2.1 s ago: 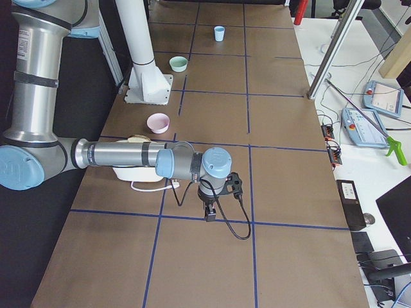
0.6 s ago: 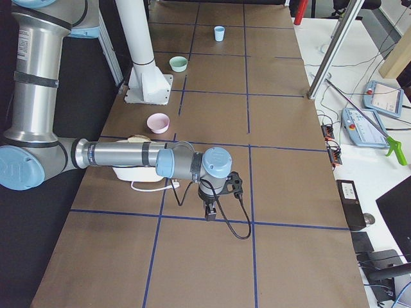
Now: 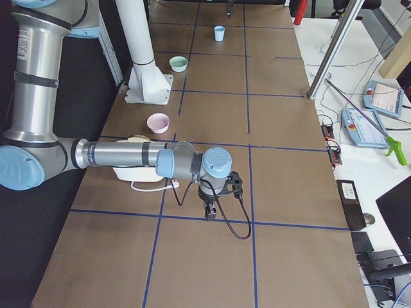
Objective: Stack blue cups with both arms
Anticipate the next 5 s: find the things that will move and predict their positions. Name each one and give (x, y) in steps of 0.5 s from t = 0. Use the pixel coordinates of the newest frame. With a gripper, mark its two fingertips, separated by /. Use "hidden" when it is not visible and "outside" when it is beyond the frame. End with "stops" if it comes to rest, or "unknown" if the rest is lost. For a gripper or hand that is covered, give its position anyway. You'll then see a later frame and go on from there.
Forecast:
light blue cup: (219, 33) (219, 33) (219, 33) (220, 33) (221, 33) (222, 43) (222, 62) (223, 81) (223, 85) stops
robot's left gripper: (231, 12)/(229, 17) (226, 19)/(224, 23) (223, 23)/(221, 28) (222, 26)/(221, 30) (221, 29)/(221, 29) (229, 30)/(229, 30) (232, 53)/(232, 53) (225, 77)/(224, 78) (223, 80)/(223, 81) (224, 73)/(223, 78) (231, 41)/(227, 48)

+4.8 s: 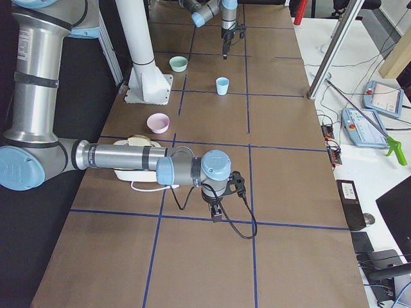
light blue cup: hidden hidden hidden hidden hidden (215, 168) (218, 156) (222, 139) (224, 120) (220, 92) (217, 73)
robot's left gripper: (228, 51)/(225, 59) (237, 16)/(232, 22) outside outside stops
robot's right gripper: (208, 195)/(214, 217) (209, 196)/(215, 217) (212, 194)/(217, 215) (222, 173)/(224, 193) (222, 159)/(223, 176) (214, 166)/(215, 183) (212, 172)/(213, 181) (218, 160)/(218, 161) (225, 120)/(225, 120) (218, 85)/(218, 86) (215, 75)/(215, 76)

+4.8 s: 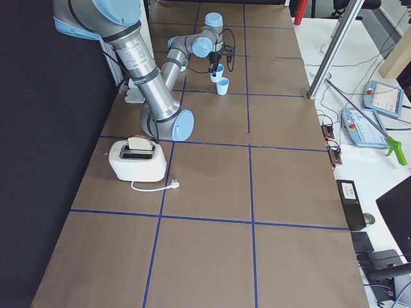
light blue cup: (216, 73) (219, 74) (221, 76) (222, 78) (222, 82) stops
robot's right gripper: (215, 76)/(214, 77) (218, 77)/(218, 77) (220, 78)/(220, 78) (220, 79)/(220, 80) (224, 74)/(220, 83) (232, 85)/(231, 97) (238, 126)/(242, 141) (218, 180)/(225, 200) (199, 202)/(202, 225) (202, 201)/(205, 224) (202, 201)/(205, 224)

